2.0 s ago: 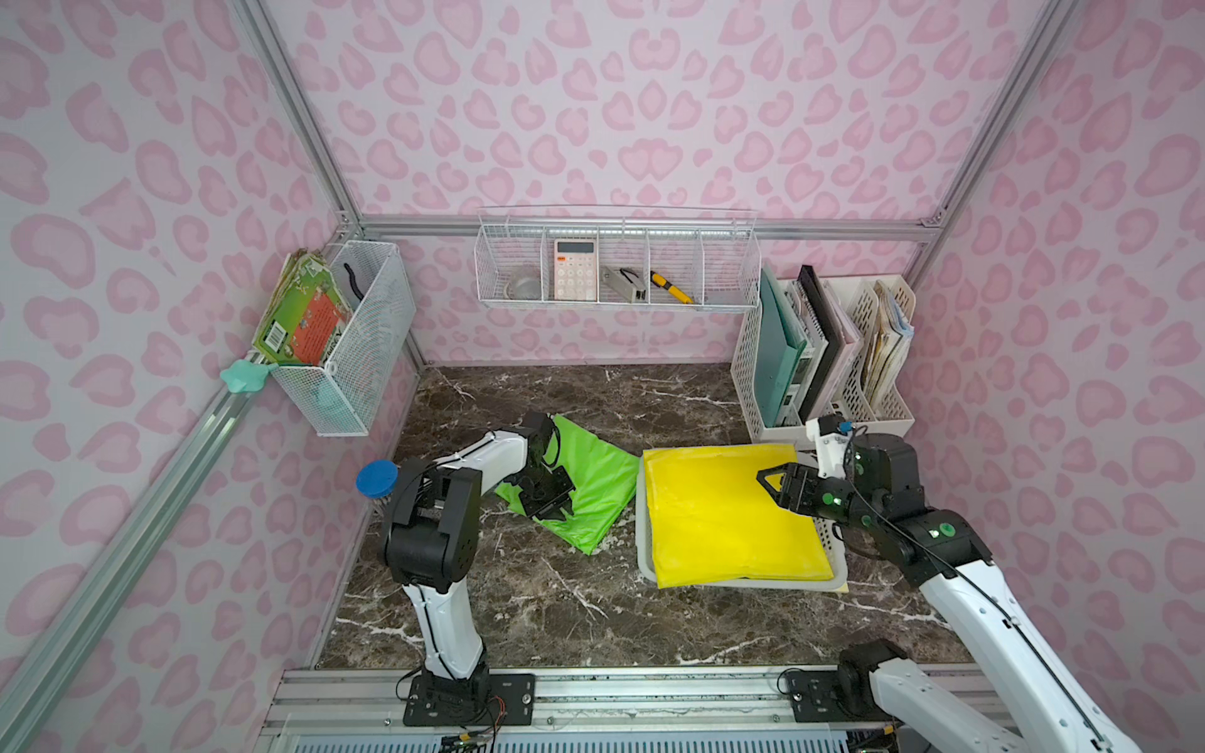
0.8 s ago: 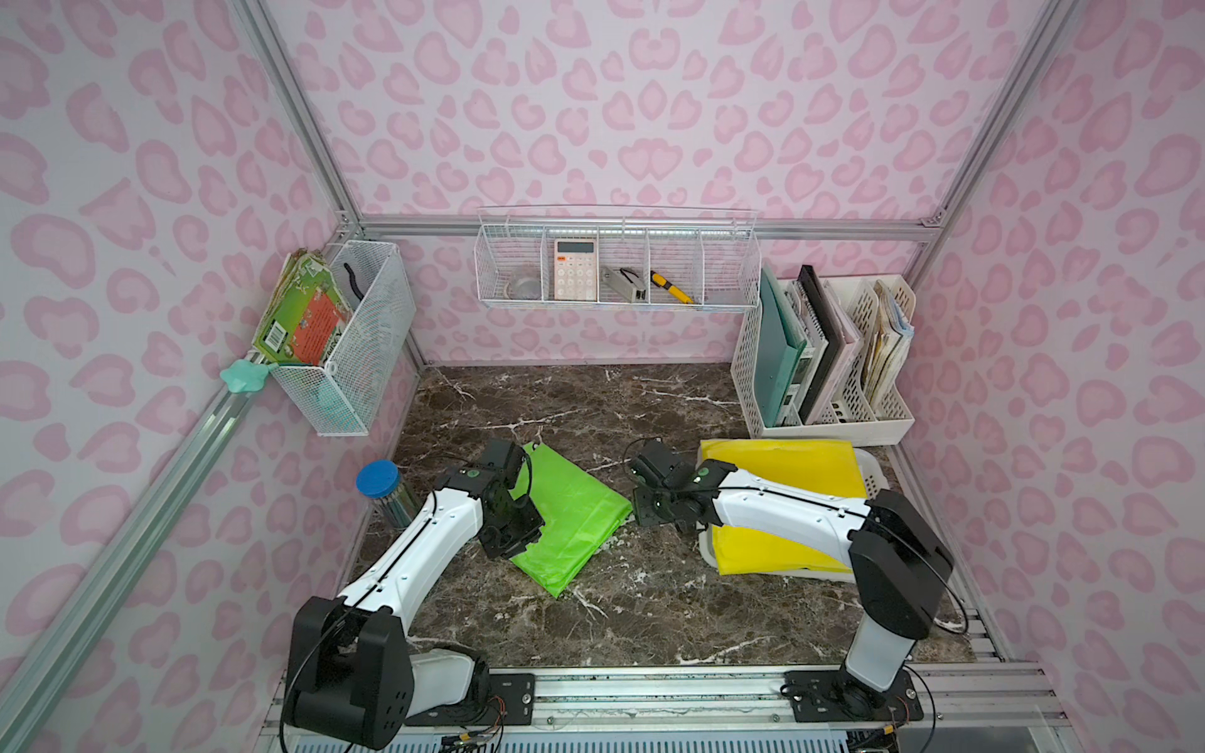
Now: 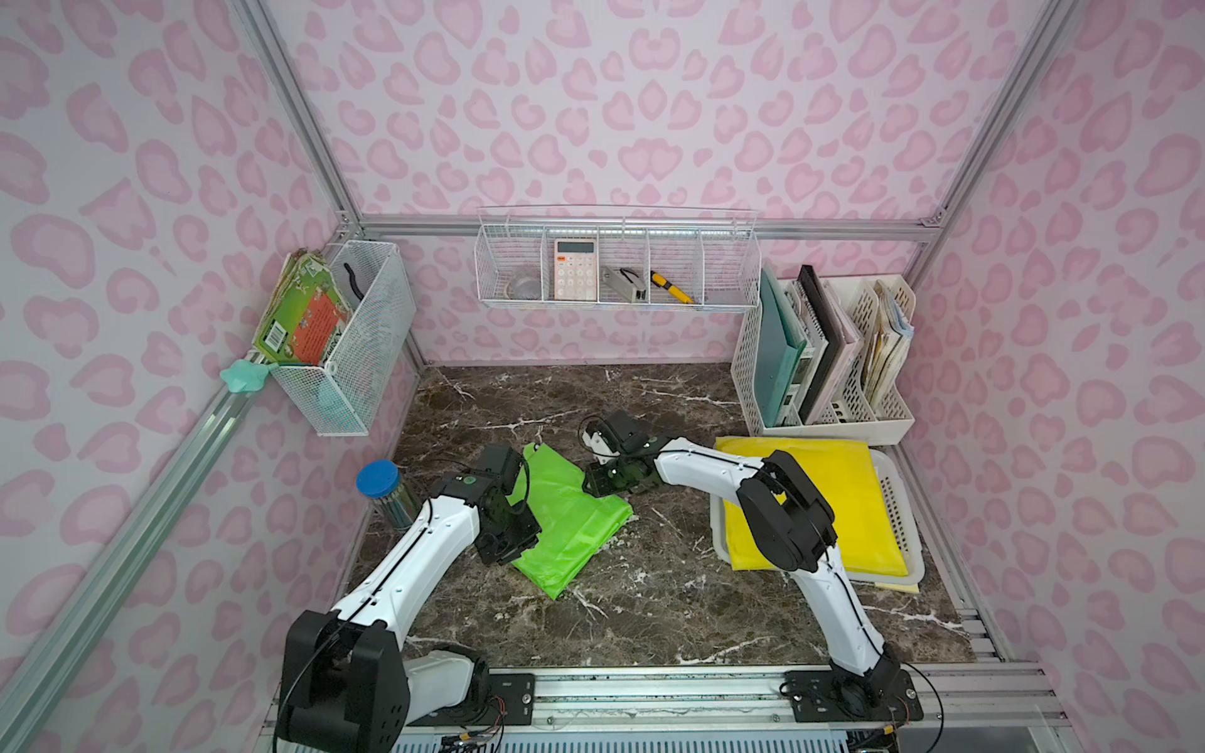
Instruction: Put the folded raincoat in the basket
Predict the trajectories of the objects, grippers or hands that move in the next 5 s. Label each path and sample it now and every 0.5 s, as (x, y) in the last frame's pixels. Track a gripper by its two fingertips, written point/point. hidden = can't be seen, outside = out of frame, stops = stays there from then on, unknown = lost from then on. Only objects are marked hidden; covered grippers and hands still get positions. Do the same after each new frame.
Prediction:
green folded raincoat: (561, 518) (593, 574) (595, 579) (599, 571) (602, 553) (604, 550) (601, 535) (598, 515) (607, 522) (616, 529) (620, 505)
white plastic basket: (815, 512) (813, 509) (813, 508) (813, 508) (813, 508) (813, 508) (813, 508) (808, 506) (796, 499) (784, 493) (784, 493)
yellow folded raincoat: (808, 505) (804, 503) (804, 503) (804, 503) (804, 503) (804, 503) (804, 503) (799, 500) (786, 495) (773, 489) (775, 490)
robot's left gripper: (521, 554)/(534, 545) (526, 561)/(541, 550) (534, 566)/(549, 555) (534, 565)/(548, 554) (530, 578)/(551, 560) (541, 586)/(553, 576) (547, 566)/(548, 564) (572, 519)/(574, 518) (615, 517)/(617, 516) (587, 521)/(589, 520) (551, 526)/(553, 525)
robot's right gripper: (585, 492)/(598, 489) (640, 556)/(656, 553) (619, 543)/(642, 540) (629, 543)/(631, 543) (637, 524)/(638, 523) (636, 525)/(637, 525) (630, 519)/(631, 519) (671, 476)/(672, 476) (719, 503)/(720, 503) (673, 520)/(674, 520) (624, 506)/(625, 506)

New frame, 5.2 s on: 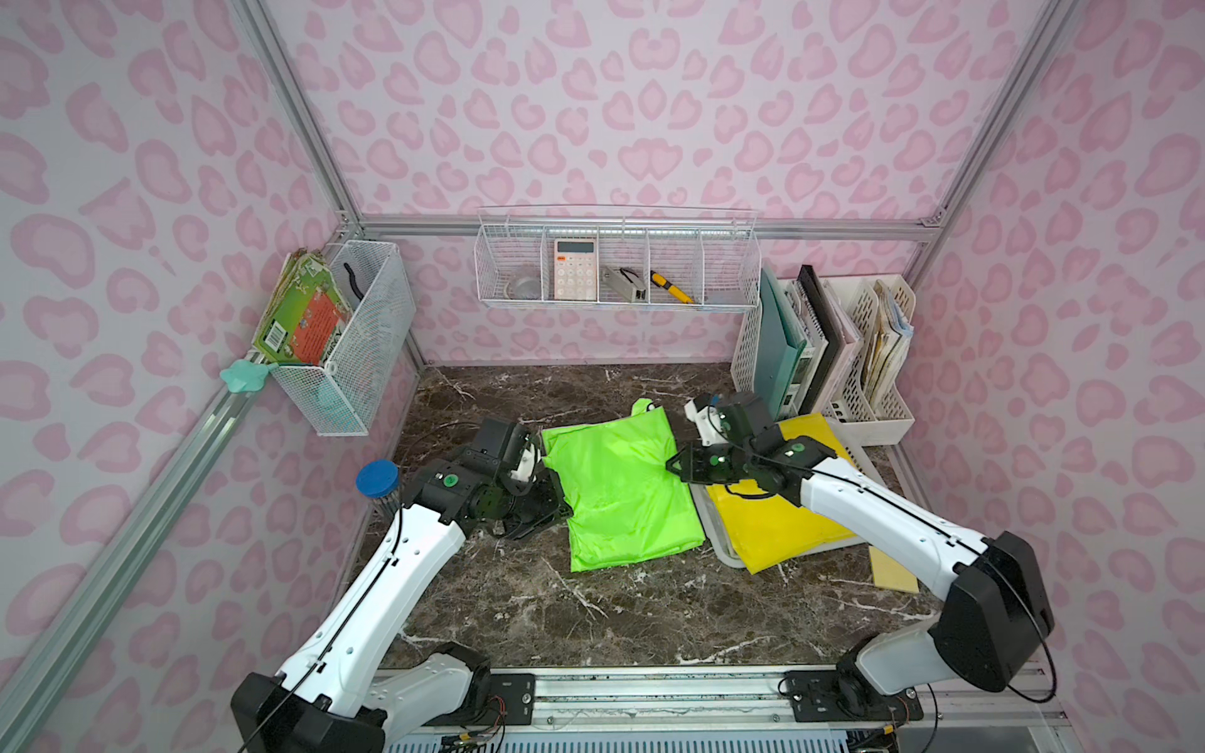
green folded raincoat: (621, 489) (741, 460) (788, 471) (797, 479) (790, 484) (779, 494) (735, 495) (689, 495) stops
white plastic basket: (785, 493) (795, 499) (795, 499) (796, 499) (791, 500) (779, 504) (735, 505) (689, 506) stops
yellow folded raincoat: (778, 491) (791, 497) (791, 497) (793, 497) (788, 498) (775, 500) (730, 503) (683, 505) stops
robot's left gripper: (571, 514)/(572, 513) (682, 467)/(683, 466) (741, 489)/(742, 488) (716, 499)/(743, 491) (686, 512)/(712, 506) (692, 513)/(699, 511) (588, 527)/(607, 520) (566, 513)/(587, 505) (563, 518)/(585, 509) (479, 501)/(513, 486) (460, 487)/(494, 476)
robot's right gripper: (668, 465)/(669, 465) (790, 454)/(791, 454) (835, 452)/(836, 453) (826, 450)/(855, 461) (826, 439)/(856, 452) (824, 439)/(854, 451) (785, 446)/(813, 456) (724, 456)/(743, 460) (722, 427)/(750, 432) (815, 474)/(846, 485) (828, 482)/(866, 491)

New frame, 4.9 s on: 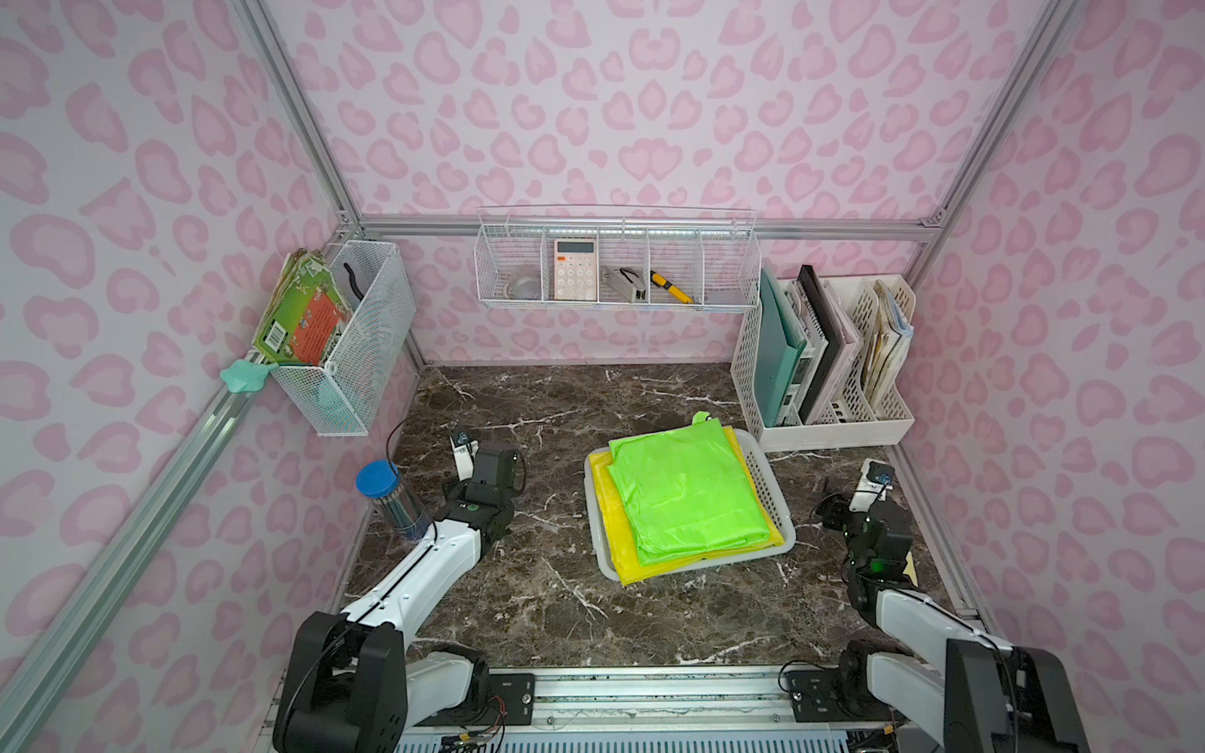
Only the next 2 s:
robot's left gripper: (456, 482)/(489, 469) (474, 463)/(508, 458) (475, 477)/(509, 475) (447, 459)/(492, 449) (454, 470)/(498, 460)
robot's right gripper: (827, 479)/(865, 487) (807, 471)/(846, 474) (815, 461)/(858, 468) stops

